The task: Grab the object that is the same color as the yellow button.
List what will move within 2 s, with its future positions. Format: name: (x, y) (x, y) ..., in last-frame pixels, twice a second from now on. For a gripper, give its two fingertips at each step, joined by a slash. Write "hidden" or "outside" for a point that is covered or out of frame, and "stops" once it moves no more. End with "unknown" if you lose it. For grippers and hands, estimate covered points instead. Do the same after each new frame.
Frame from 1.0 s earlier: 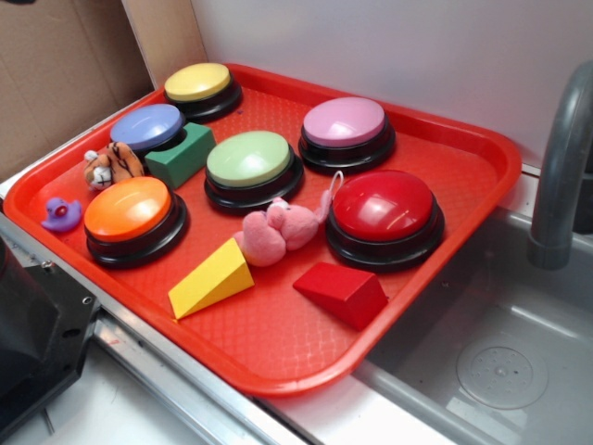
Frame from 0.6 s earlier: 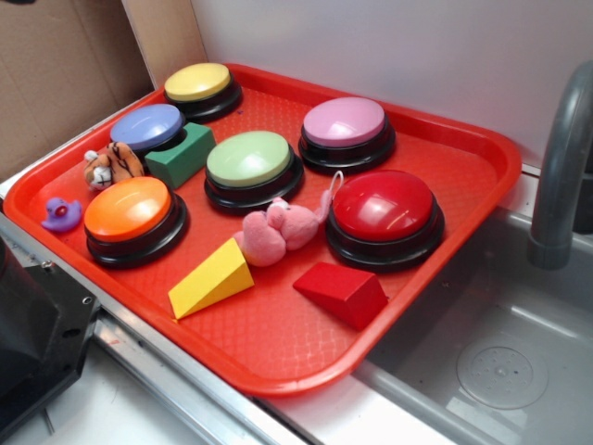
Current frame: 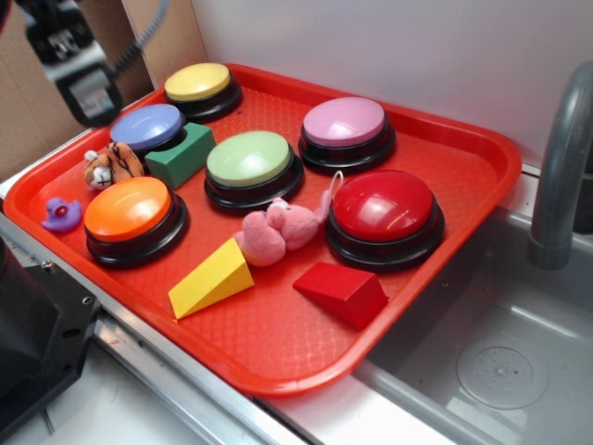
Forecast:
yellow wedge block: (212, 281) (212, 281) (212, 281) (212, 280) (210, 267)
robot's right gripper: (104, 79)/(124, 114) (196, 170)/(217, 220) (220, 233)/(242, 285) (225, 259)/(250, 306) (225, 263)/(247, 300)

